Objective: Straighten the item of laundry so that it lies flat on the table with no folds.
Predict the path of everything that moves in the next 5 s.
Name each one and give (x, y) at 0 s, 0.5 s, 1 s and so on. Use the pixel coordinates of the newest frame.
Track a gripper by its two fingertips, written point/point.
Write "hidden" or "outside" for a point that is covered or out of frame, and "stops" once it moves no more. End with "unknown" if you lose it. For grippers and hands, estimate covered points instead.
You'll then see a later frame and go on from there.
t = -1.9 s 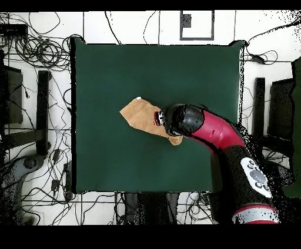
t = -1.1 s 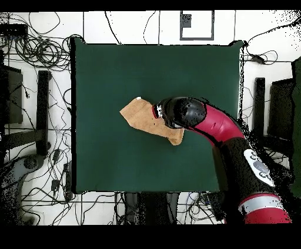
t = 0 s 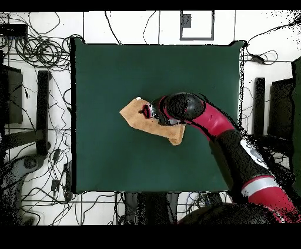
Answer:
gripper: (142, 111)/(150, 109) (130, 117)/(138, 115) (133, 118)/(141, 115) (145, 116)/(152, 113) (152, 109)/(160, 106) (152, 108)/(159, 105) (153, 108)/(160, 105) (153, 107)/(161, 104) (152, 105)/(159, 102) (146, 108)/(153, 106) (142, 108)/(149, 106)

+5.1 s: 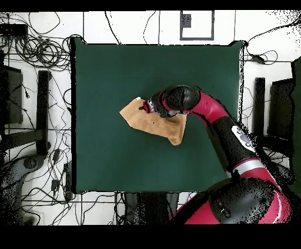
tan towel: (156, 120) (156, 120) (157, 118) (158, 116) (160, 114) (161, 114) (162, 118) (163, 123) stops
gripper: (141, 107)/(148, 105) (141, 105)/(146, 103) (144, 102)/(144, 102) (147, 98)/(147, 98) (149, 95)/(149, 95) (148, 93)/(149, 93) (152, 102)/(152, 102) (151, 112)/(151, 112) (149, 117)/(149, 117) stops

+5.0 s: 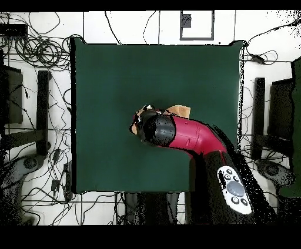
tan towel: (161, 125) (160, 124) (160, 126) (159, 126) (159, 123) (156, 118) (154, 114) (155, 112) (155, 112) (156, 114) (156, 115)
gripper: (149, 116)/(149, 116) (148, 119)/(148, 119) (149, 123)/(149, 123) (149, 125)/(149, 125) (151, 124)/(151, 124) (149, 113)/(149, 113) (148, 108)/(148, 108) (149, 107)/(149, 107) (152, 106)/(152, 106) (153, 111)/(153, 111) (153, 113)/(154, 113)

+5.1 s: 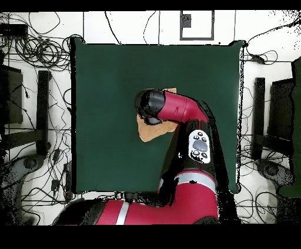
gripper: (154, 113)/(154, 113) (152, 109)/(152, 109) (148, 104)/(148, 104) (149, 102)/(151, 102) (145, 103)/(155, 101) (144, 102)/(154, 101) (145, 86)/(155, 88) (147, 83)/(155, 86) (154, 86)/(162, 89) (164, 86)/(172, 90) (167, 86)/(175, 90)

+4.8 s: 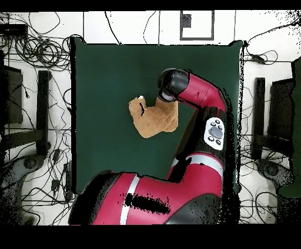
gripper: (168, 86)/(176, 90) (163, 86)/(170, 91) (157, 88)/(164, 92) (157, 87)/(164, 92) (157, 88)/(164, 92) (156, 89)/(164, 93) (155, 90)/(163, 93) (154, 91)/(163, 93) (158, 92)/(158, 92) stops

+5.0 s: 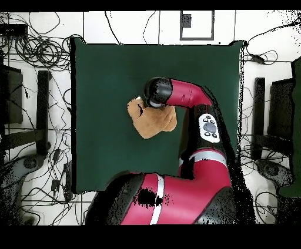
tan towel: (152, 116) (154, 116) (155, 117) (152, 124) (148, 128) stops
gripper: (161, 93)/(161, 93) (169, 96)/(169, 96) (168, 102)/(168, 102) (159, 108)/(159, 108) (155, 108)/(155, 108) (156, 108)/(156, 108) (158, 108)/(158, 108) (158, 108)/(158, 108) (158, 108)/(158, 108) (155, 110)/(155, 110) (154, 114)/(154, 114)

